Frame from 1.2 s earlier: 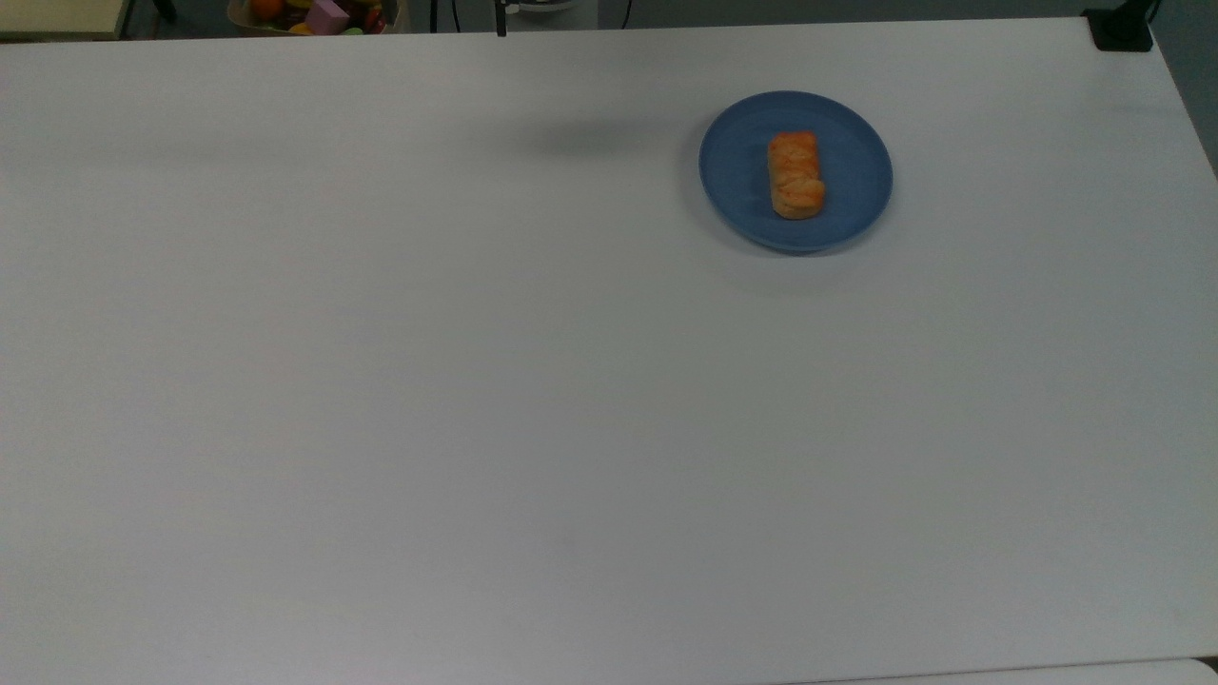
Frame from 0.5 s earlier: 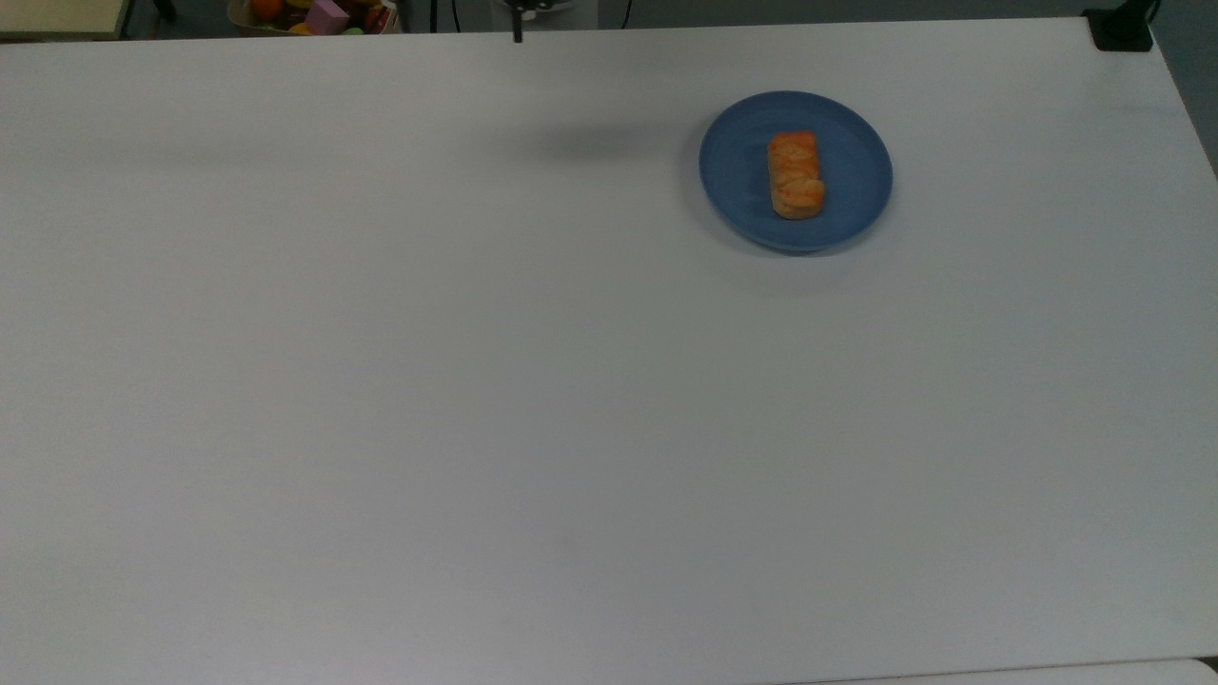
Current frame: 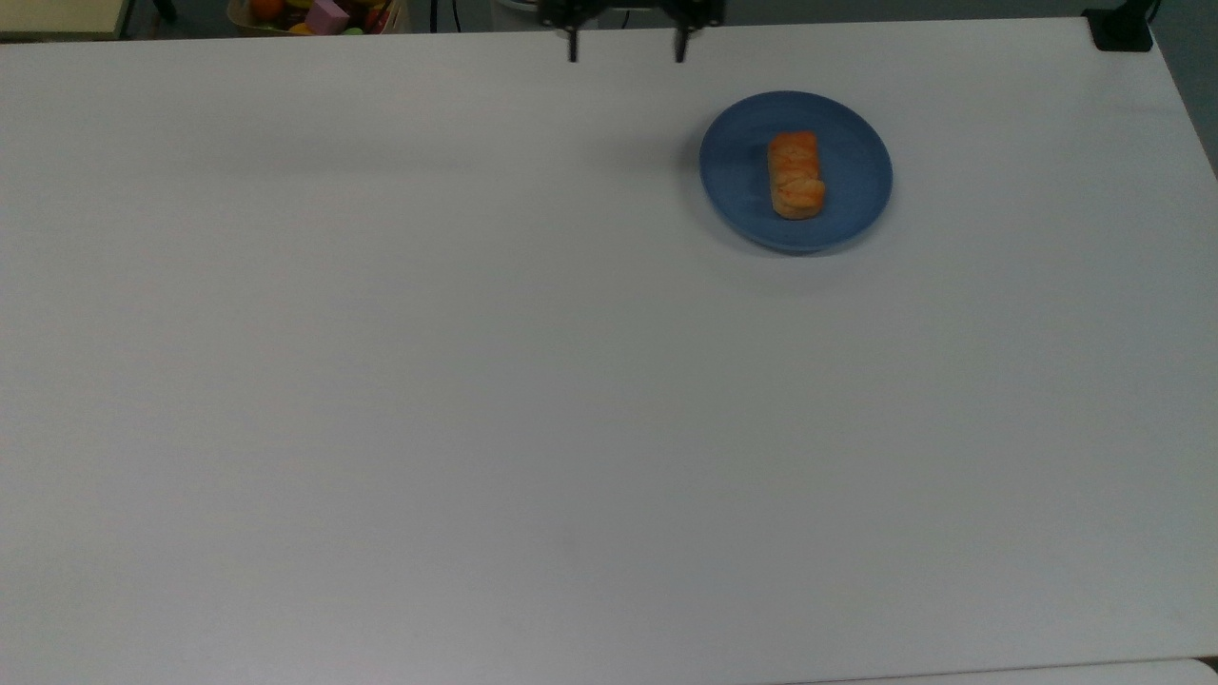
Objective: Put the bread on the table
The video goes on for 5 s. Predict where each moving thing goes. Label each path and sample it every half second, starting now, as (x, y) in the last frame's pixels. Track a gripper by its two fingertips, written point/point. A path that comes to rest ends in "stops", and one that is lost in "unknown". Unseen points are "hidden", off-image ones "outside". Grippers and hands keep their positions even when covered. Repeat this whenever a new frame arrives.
golden bread pastry: (795, 175) (795, 175) (795, 175) (796, 175) (797, 175) (796, 173) (773, 148) (682, 154) (546, 172) (430, 168) (388, 178)
gripper: (576, 47)/(674, 53) (711, 74)/(796, 79) (745, 120)/(823, 124) (757, 150)/(831, 151) (762, 158)/(812, 159) (773, 162)/(795, 162) (764, 125)/(787, 126) (658, 140)/(683, 142) (523, 147)/(548, 150) (403, 132)/(429, 135) (353, 138)/(388, 143)

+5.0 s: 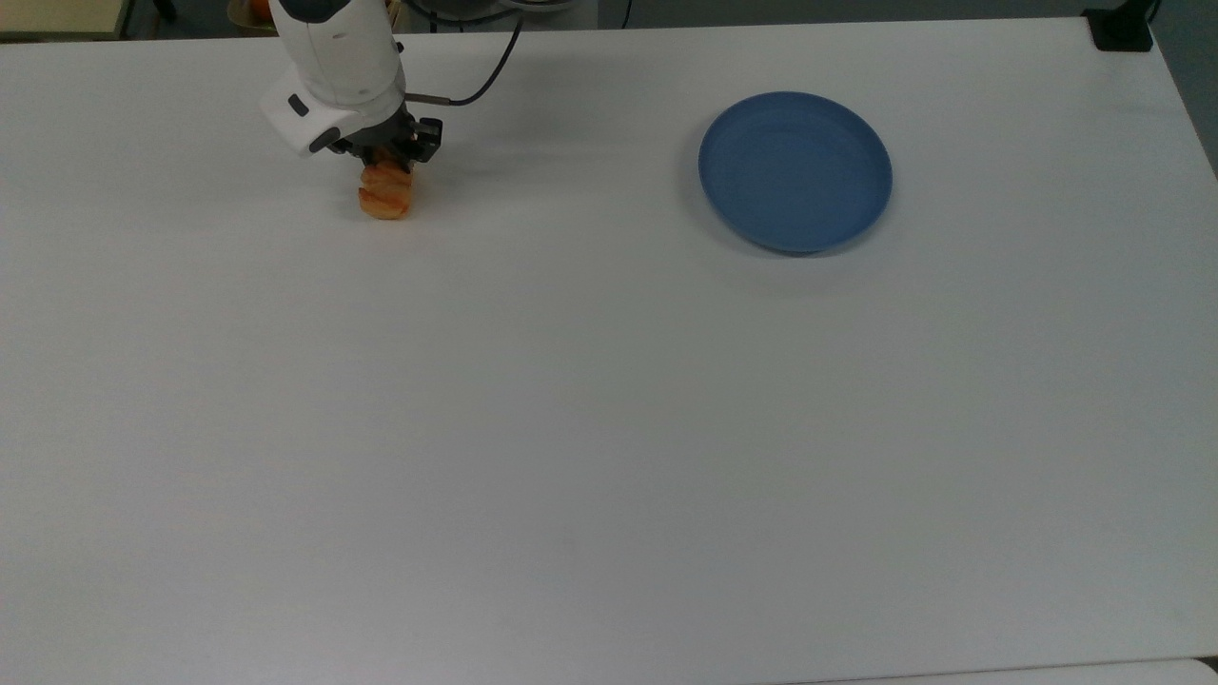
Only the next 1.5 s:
gripper: (355, 138)/(388, 142) (324, 127)/(404, 138) (325, 120)/(416, 132) (416, 75)/(520, 84)

